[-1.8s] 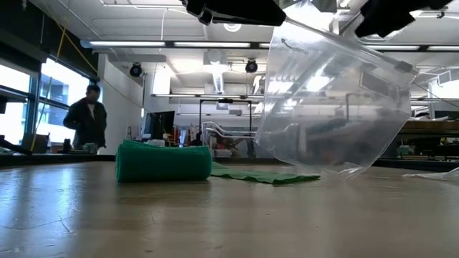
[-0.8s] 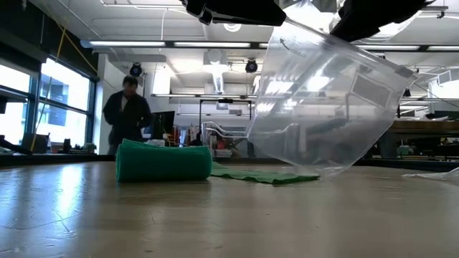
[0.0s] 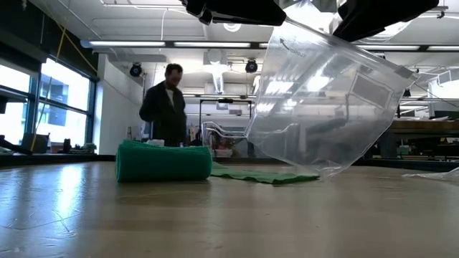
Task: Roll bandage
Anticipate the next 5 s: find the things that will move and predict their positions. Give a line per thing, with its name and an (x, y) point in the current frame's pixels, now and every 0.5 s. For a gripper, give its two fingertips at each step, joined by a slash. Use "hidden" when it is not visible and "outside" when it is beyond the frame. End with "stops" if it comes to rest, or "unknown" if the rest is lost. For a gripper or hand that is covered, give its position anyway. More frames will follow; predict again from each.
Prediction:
clear plastic zip bag: (328, 100) (323, 100) (305, 90) (305, 90) (291, 94) (277, 99) (282, 99) (284, 99) (285, 92) stops
robot's left gripper: (280, 19)/(280, 19) (281, 19)/(281, 19) (277, 6)/(280, 3) outside (265, 20)/(270, 16) (267, 41)/(275, 35) (264, 49)/(269, 46) (268, 48)/(269, 48) (269, 45)/(269, 45) (271, 39)/(271, 39) (263, 42)/(263, 42)
robot's right gripper: (340, 39)/(328, 45) (335, 64)/(325, 66) (328, 62)/(328, 62) (325, 69)/(325, 69) (294, 73)/(294, 73) (289, 63)/(289, 63) (292, 43)/(292, 43) (294, 47)/(294, 47) (301, 22)/(291, 22) (302, 41)/(291, 44) (287, 41)/(282, 41)

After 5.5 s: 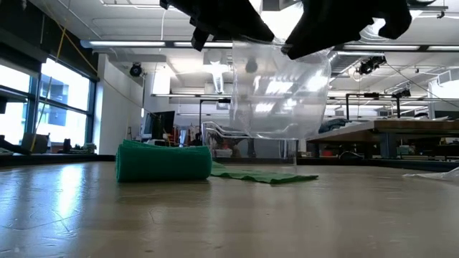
clear plastic zip bag: (280, 90) (290, 95) (309, 89) (284, 83) (247, 78) (210, 73) (141, 111) (117, 121) (115, 114) (133, 107) (157, 100)
dark green bandage roll: (164, 163) (164, 163) (164, 163) (164, 163) (164, 163) (164, 163) (164, 163) (164, 163) (178, 154) (192, 120) (205, 80)
robot's left gripper: (270, 38)/(270, 38) (268, 35)/(277, 24) (272, 51)/(275, 45) (268, 54)/(268, 54) (253, 39)/(253, 39) (211, 24)/(211, 24) (142, 75)/(142, 75) (120, 89)/(120, 89) (124, 65)/(124, 65) (151, 53)/(151, 53) (177, 45)/(177, 45)
robot's right gripper: (287, 56)/(282, 51) (292, 59)/(292, 59) (288, 51)/(288, 51) (271, 25)/(270, 25) (282, 30)/(282, 30) outside (208, 65)/(199, 70) (180, 147)/(172, 143) (190, 169)/(188, 168) (204, 35)/(203, 35) (219, 63)/(219, 63)

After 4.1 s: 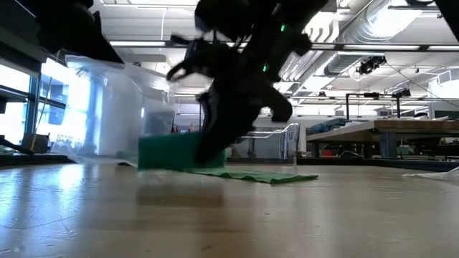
clear plastic zip bag: (115, 112) (138, 105) (161, 99) (176, 96) (186, 97) (190, 96) (172, 89) (169, 80) (183, 94) (171, 81) (160, 67)
dark green bandage roll: (181, 152) (195, 112) (208, 72) (214, 59) (214, 62) (217, 67) (222, 73) (218, 70) (231, 79) (219, 65) (208, 52)
robot's left gripper: (125, 64)/(125, 64) (160, 48)/(160, 48) (180, 45)/(180, 45) (184, 49)/(184, 49) (195, 40)/(195, 40) (194, 50)/(194, 50) (192, 53)/(192, 53) (206, 40)/(206, 40) (202, 42)/(202, 42) (200, 45)/(200, 45) (207, 37)/(207, 37)
robot's right gripper: (196, 157)/(195, 157) (206, 27)/(206, 27) (223, 67)/(223, 67) (227, 68)/(226, 68) (239, 89)/(239, 89) (228, 76)/(228, 76) (231, 79)/(231, 79) (226, 78)/(227, 78) (244, 89)/(244, 89) (238, 82)/(238, 82) (211, 53)/(212, 54)

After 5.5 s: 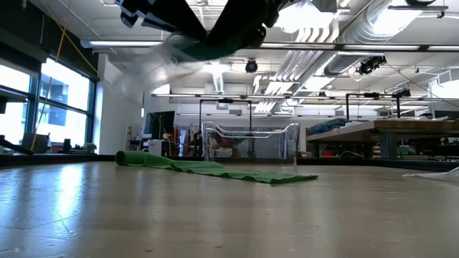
clear plastic zip bag: (159, 66) (184, 99) (196, 90) (202, 88) (193, 94) (178, 104) (186, 97) (194, 91) (209, 102) stops
dark green bandage roll: (204, 44) (200, 59) (209, 53) (205, 85) (185, 111) (161, 119) (168, 114) (176, 110) (189, 121) (200, 130) (196, 125)
robot's left gripper: (204, 36)/(204, 36) (191, 43)/(191, 43) (199, 33)/(199, 33) (204, 28)/(204, 28) (192, 42)/(192, 42) (194, 31)/(194, 31) (193, 28)/(193, 28) (194, 27)/(194, 27) (193, 36)/(194, 36) (232, 6)/(235, 1) (239, 36)/(243, 35)
robot's right gripper: (209, 43)/(212, 53) (234, 29)/(233, 42) (205, 7)/(205, 10) (196, 3)/(196, 4) outside (280, 41)/(279, 41) (259, 38)/(256, 42) (258, 33)/(253, 36) (253, 31)/(253, 31) (255, 34)/(255, 34) (253, 26)/(253, 26)

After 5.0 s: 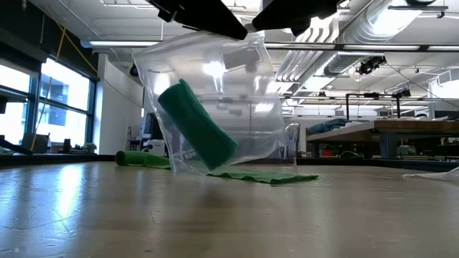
robot's left gripper: (239, 36)/(243, 35) (236, 36)/(236, 36) (243, 27)/(243, 27) (243, 28)/(243, 28) (238, 35)/(238, 35) (239, 37)/(239, 37) (241, 38)/(241, 38) (243, 34)/(243, 34) stops
robot's right gripper: (253, 26)/(253, 26) (256, 24)/(256, 24) (256, 24)/(256, 24) (251, 12)/(248, 16) (259, 27)/(255, 32) (257, 25)/(256, 26) (256, 25)/(251, 30) (262, 24)/(259, 27) (246, 30)/(245, 30) (257, 12)/(249, 19) (263, 30)/(258, 34)

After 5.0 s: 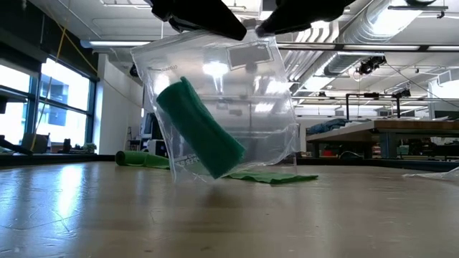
clear plastic zip bag: (217, 101) (219, 105) (222, 108) (224, 109) (194, 107) (178, 103) (181, 99) (183, 99) (213, 102) (226, 90) (228, 91)
dark green bandage roll: (200, 128) (200, 130) (201, 131) (201, 132) (171, 131) (157, 129) (165, 125) (167, 126) (193, 126) (216, 118) (220, 118)
robot's left gripper: (243, 35)/(243, 34) (242, 35)/(242, 35) (247, 41)/(254, 36) (257, 34)/(260, 34) (232, 32)/(233, 32) (212, 40)/(212, 40) (221, 27)/(222, 26) (221, 26)/(222, 25) (187, 52)/(187, 51) (151, 35)/(149, 33) (197, 18)/(198, 11)
robot's right gripper: (263, 30)/(258, 34) (257, 30)/(257, 30) (259, 37)/(259, 37) (261, 37)/(261, 37) (270, 27)/(270, 27) (271, 8)/(270, 9) (242, 9)/(237, 15) (226, 18)/(226, 19) (243, 24)/(243, 24) (258, 14)/(258, 14) (257, 6)/(257, 6)

